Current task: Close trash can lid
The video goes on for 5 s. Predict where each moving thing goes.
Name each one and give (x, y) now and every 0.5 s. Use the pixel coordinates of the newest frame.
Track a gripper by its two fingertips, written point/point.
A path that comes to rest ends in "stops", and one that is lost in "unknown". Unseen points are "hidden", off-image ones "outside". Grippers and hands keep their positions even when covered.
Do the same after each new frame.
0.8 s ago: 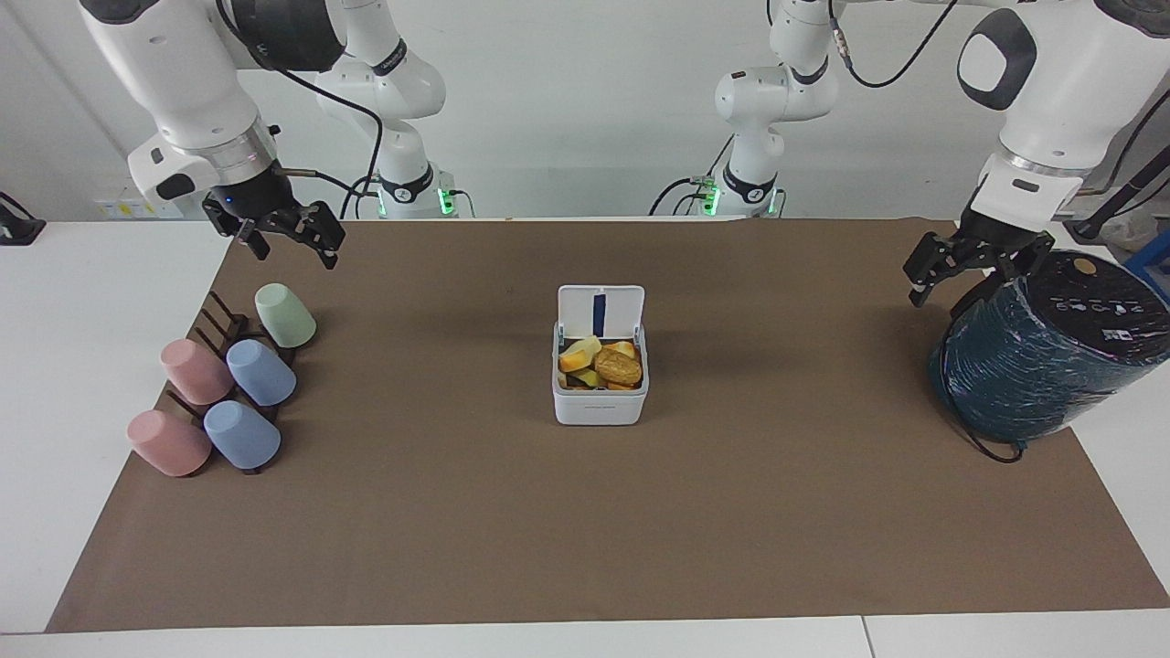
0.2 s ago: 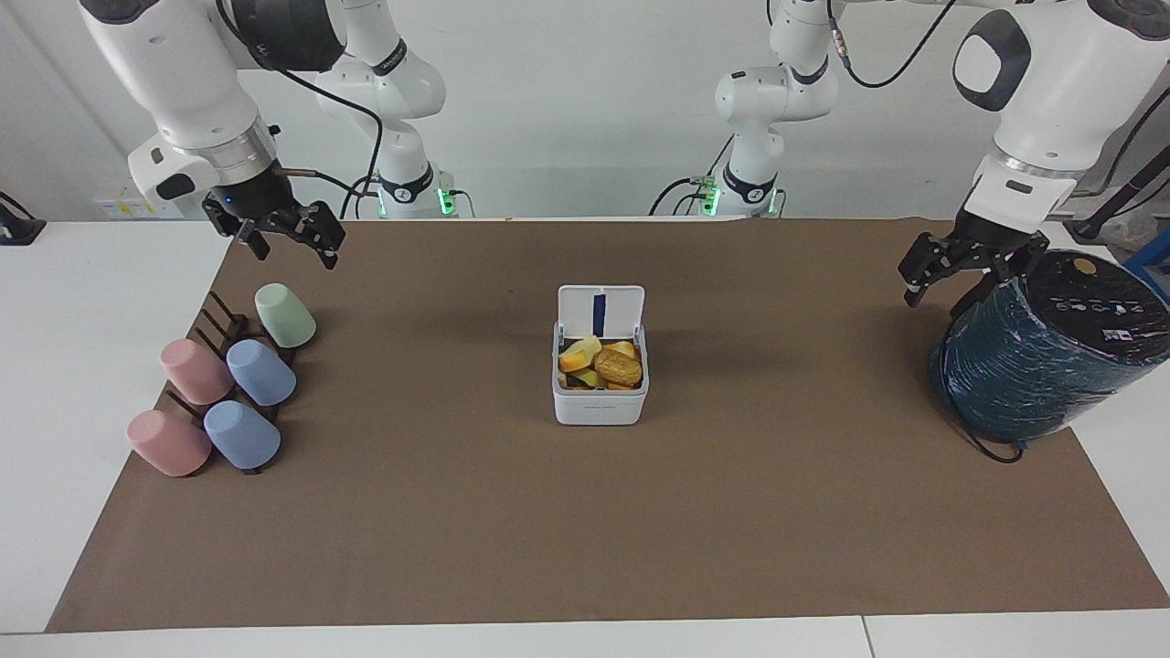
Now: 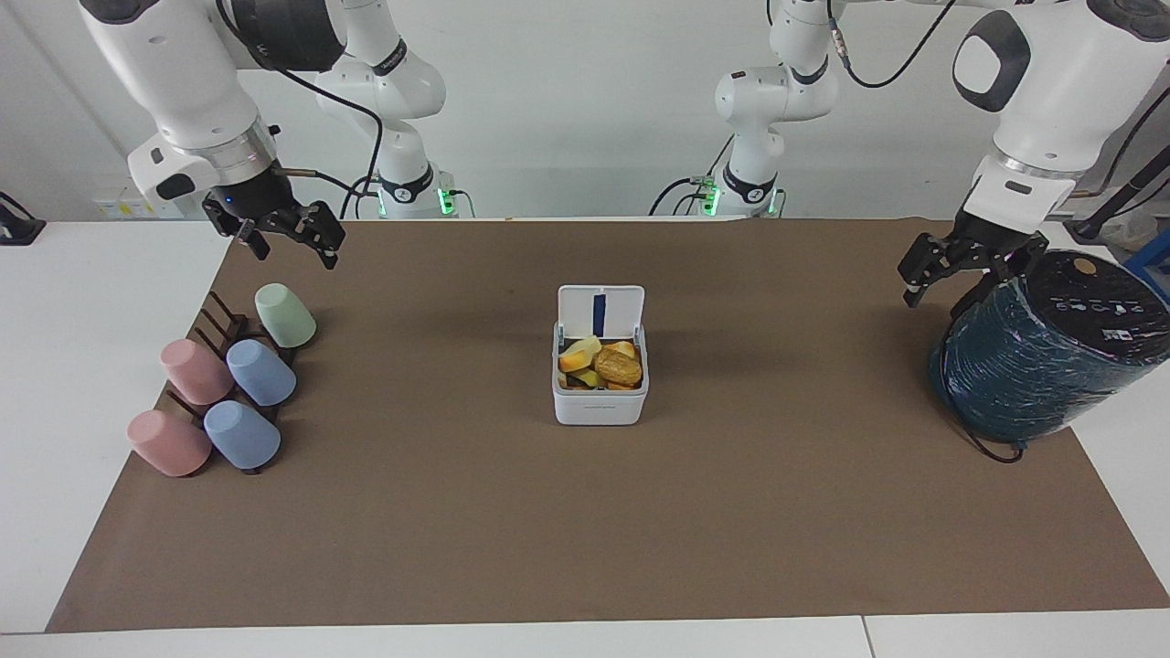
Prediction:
right gripper: (910, 303)/(985, 302) (887, 301)/(959, 299) (854, 298)/(923, 295) (822, 295)/(886, 293) (786, 289)/(827, 287) (754, 277)/(777, 277) (723, 270)/(739, 270) (676, 274)/(687, 274) (628, 289)/(635, 289) (619, 304)/(626, 304) (611, 321)/(617, 321)

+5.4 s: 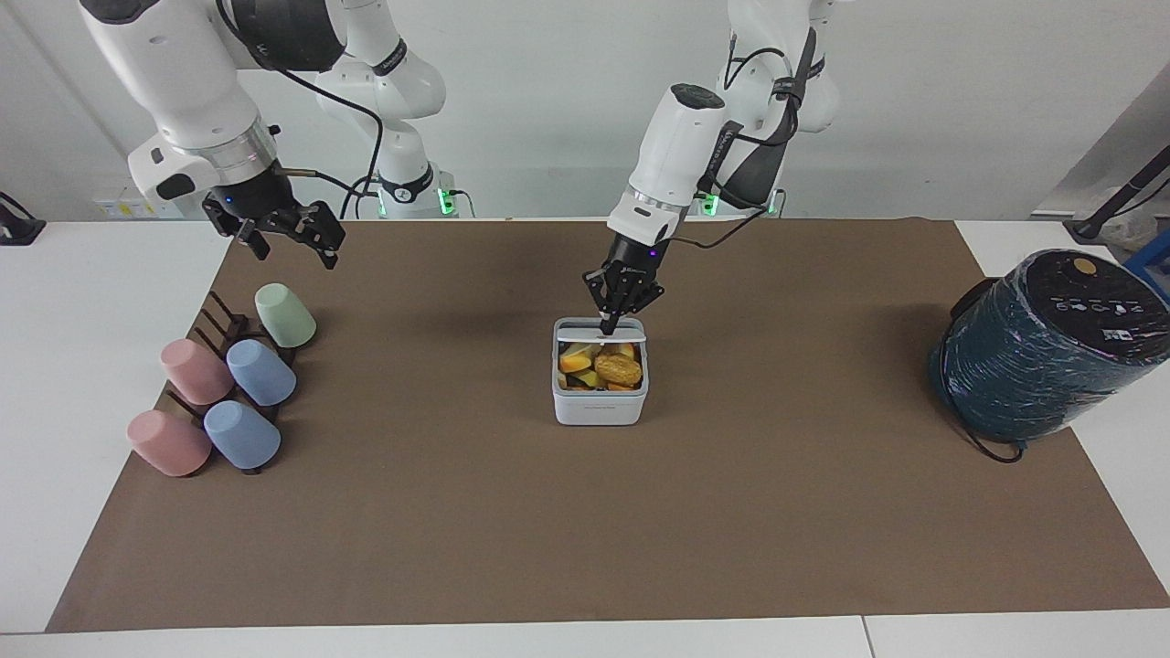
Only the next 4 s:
white trash can lid: (600, 331) (600, 336) (600, 348) stops
right gripper: (605, 333)/(611, 333) (603, 342)/(609, 342) (599, 357)/(605, 357) (594, 378)/(600, 378) (597, 378)/(602, 378) (650, 361)/(655, 361) (748, 310)/(754, 310) (794, 278)/(810, 279) (812, 252)/(856, 254)

